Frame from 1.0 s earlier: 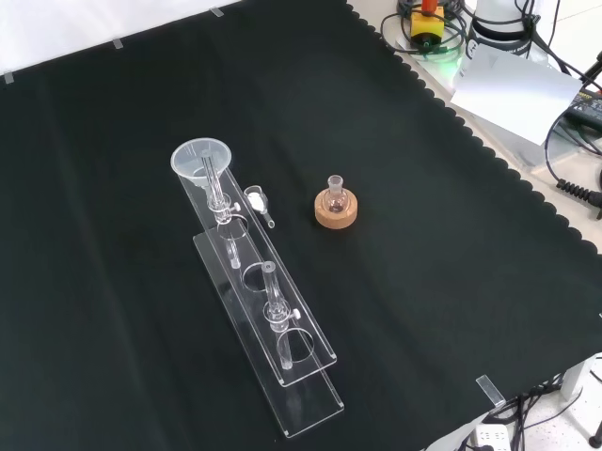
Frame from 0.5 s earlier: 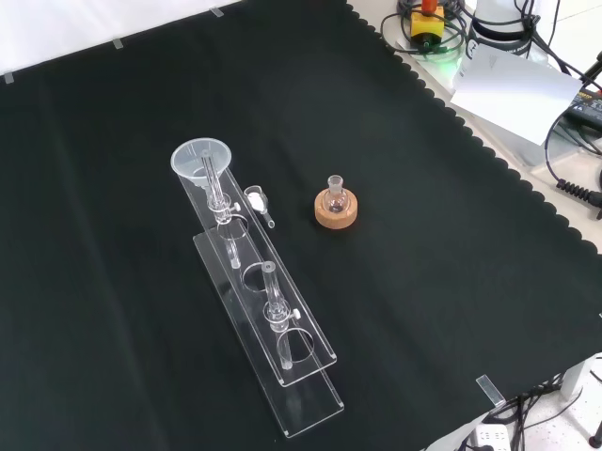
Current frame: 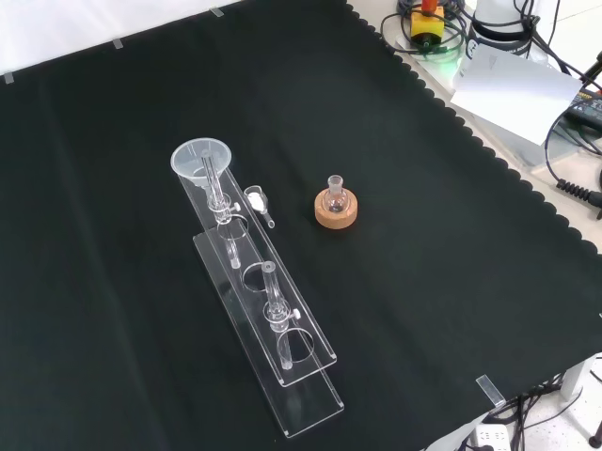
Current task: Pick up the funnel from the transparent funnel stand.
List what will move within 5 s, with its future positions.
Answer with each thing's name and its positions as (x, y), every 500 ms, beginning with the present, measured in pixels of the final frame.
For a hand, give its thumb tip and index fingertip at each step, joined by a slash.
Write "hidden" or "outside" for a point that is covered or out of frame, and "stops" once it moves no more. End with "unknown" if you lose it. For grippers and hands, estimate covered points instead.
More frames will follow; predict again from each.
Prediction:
five-fingered robot hand: outside outside outside outside (210, 79)/(141, 73) (227, 107)/(145, 99) (235, 125)/(148, 120) (241, 136)/(150, 135) (249, 144)/(156, 147) (257, 152)/(162, 160) (258, 157)/(161, 166)

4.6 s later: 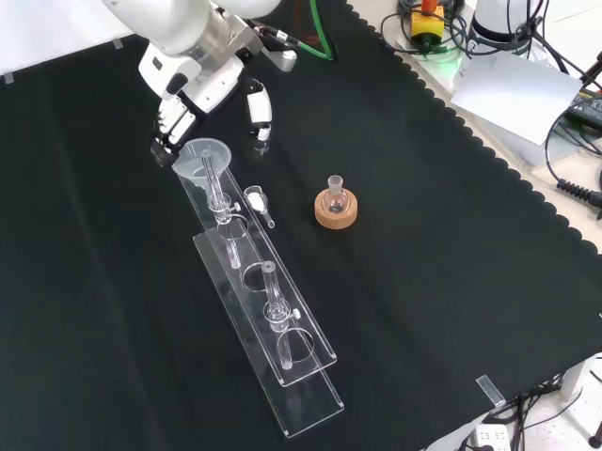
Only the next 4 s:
translucent plastic funnel: (201, 166) (201, 166) (201, 166) (201, 166) (201, 166) (201, 166) (208, 164) (213, 144) (211, 107)
glass separatory funnel with stopcock: (221, 208) (221, 208) (221, 208) (221, 208) (221, 208) (221, 208) (227, 206) (233, 206) (233, 207)
five-fingered robot hand: (259, 154)/(163, 163) (257, 157)/(161, 167) (256, 160)/(159, 172) (254, 163)/(157, 176) (252, 166)/(158, 179) (250, 168)/(159, 182) (251, 171)/(168, 182) (253, 154)/(173, 162) (251, 120)/(165, 120)

